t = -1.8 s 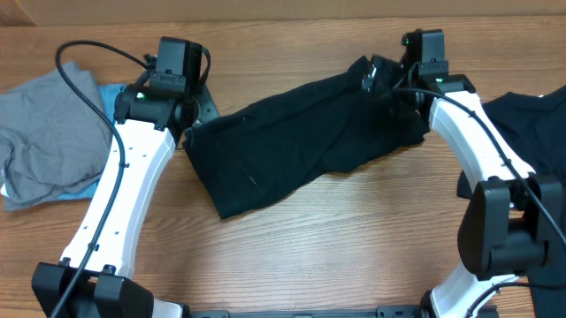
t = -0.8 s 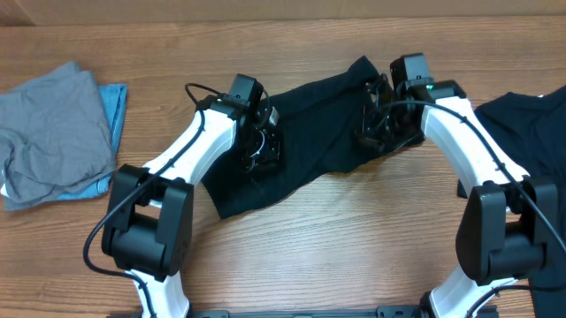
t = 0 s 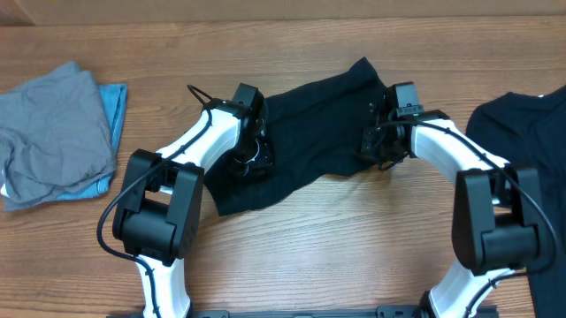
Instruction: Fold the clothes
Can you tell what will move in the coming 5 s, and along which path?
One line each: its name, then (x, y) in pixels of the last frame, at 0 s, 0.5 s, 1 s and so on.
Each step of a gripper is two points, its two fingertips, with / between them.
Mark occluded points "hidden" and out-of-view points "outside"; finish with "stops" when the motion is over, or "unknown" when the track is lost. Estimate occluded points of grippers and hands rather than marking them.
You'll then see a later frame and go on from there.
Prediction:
robot's left gripper: (264, 174)/(264, 174) (242, 173)/(242, 173) (206, 150)/(206, 150) (218, 137)/(218, 137) (232, 171)/(232, 171) (233, 177)/(233, 177) (233, 177)/(233, 176) (224, 125)/(224, 125) (257, 147)/(257, 147) stops
robot's right gripper: (363, 155)/(363, 155) (371, 150)/(371, 150) (374, 149)/(374, 149) (371, 146)/(376, 149) (371, 146)/(376, 149) (381, 151)/(381, 151) (433, 126)/(433, 127) (410, 86)/(410, 86) (333, 98)/(333, 98) (315, 125)/(315, 125) (327, 101)/(327, 101)

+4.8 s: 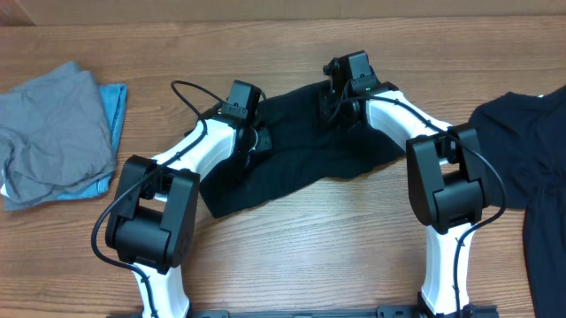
robot's right gripper: (319, 111)/(319, 111) (336, 83)/(337, 83) (346, 65)/(356, 66) (325, 95)/(326, 96) (314, 123)/(314, 123) (307, 116)/(307, 116) (313, 94)/(316, 94) (382, 44)/(390, 46) (357, 103)/(357, 103) (329, 119)/(329, 119) (322, 113)/(322, 113)

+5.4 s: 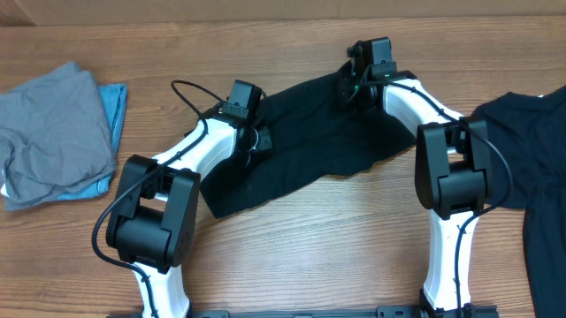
robot's left gripper: (260, 145)/(260, 145) (260, 145)/(260, 145) (243, 127)/(252, 125) (253, 131)/(253, 131) (283, 150)/(283, 150) (295, 167)/(296, 167) (292, 170)/(292, 170) (262, 150)/(262, 150) (258, 122)/(258, 122) (277, 104)/(277, 104) (291, 115)/(291, 115)
robot's right gripper: (339, 91)/(339, 91) (399, 81)/(401, 81) (421, 45)/(435, 50) (329, 127)/(329, 127) (310, 162)/(310, 162) (317, 177)/(317, 177) (328, 184)/(328, 184) (333, 195)/(334, 195) (334, 187)/(334, 187) (315, 153)/(315, 153) (318, 152)/(318, 152)

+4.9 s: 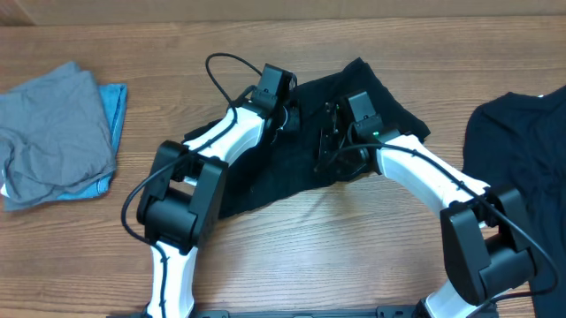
robot's left gripper: (291, 115)/(292, 115) (288, 113)/(288, 113) (272, 97)/(272, 97) (236, 88)/(236, 87) (260, 88)/(260, 88) (294, 124)/(294, 124) (277, 116)/(277, 116) (191, 73)/(191, 73) (255, 130)/(255, 130) (263, 171)/(264, 171) (259, 186)/(259, 186)
robot's right gripper: (317, 153)/(317, 153) (324, 160)/(324, 160) (326, 166)/(326, 166) (327, 165)/(327, 165) (327, 165)/(327, 165) (327, 165)/(327, 165) (327, 164)/(327, 164) (326, 163)/(327, 163) (324, 163)/(327, 163) (312, 149)/(328, 151) (381, 107)/(414, 120)

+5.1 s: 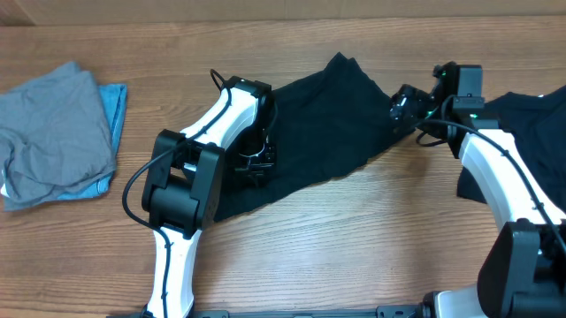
black shorts: (294, 138) (301, 142) (307, 147) (313, 151) (313, 151) (313, 151) (313, 151) (313, 151) (313, 151) (313, 151) (306, 150)
robot's left gripper: (259, 186)/(259, 186) (258, 185)/(259, 185) (254, 180)/(255, 180) (244, 151)/(244, 151) (258, 145)/(264, 145) (283, 165)/(283, 165) (295, 164)/(296, 164) (297, 163)/(297, 163) (293, 172)/(294, 171) (288, 177)/(288, 177) (266, 178)/(266, 178)
robot's right gripper: (391, 104)/(424, 117) (388, 127)/(413, 136) (404, 153)/(405, 154) (416, 175)/(420, 177) (399, 128)/(431, 140) (352, 149)/(352, 149) (310, 175)/(310, 175) (318, 175)/(318, 175) (320, 171)/(320, 171) (320, 174)/(320, 174) (364, 162)/(364, 162)

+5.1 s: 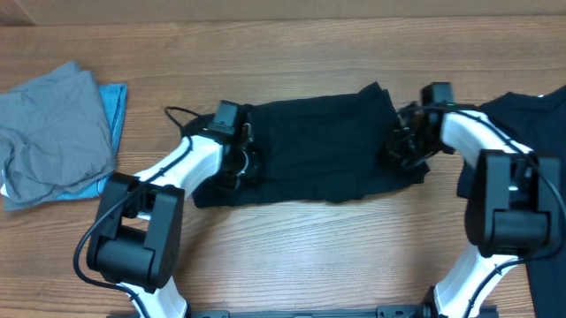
robot's left gripper: (258, 176)/(258, 176) (247, 142)/(247, 142) (271, 139)/(271, 139) (271, 145)/(271, 145) (266, 137)/(267, 137) (245, 113)/(246, 112) (235, 119)/(235, 119) (253, 102)/(253, 102) (257, 105)/(258, 105) (249, 116)/(249, 116) (233, 95)/(233, 95)
robot's right gripper: (378, 158)/(378, 158) (389, 128)/(389, 128) (321, 128)/(321, 128) (316, 146)/(316, 146) (338, 133)/(338, 133) (338, 130)/(339, 130) (339, 130)/(339, 130) (318, 106)/(318, 106) (314, 119)/(314, 119) (332, 106)/(332, 106) (362, 96)/(363, 97)

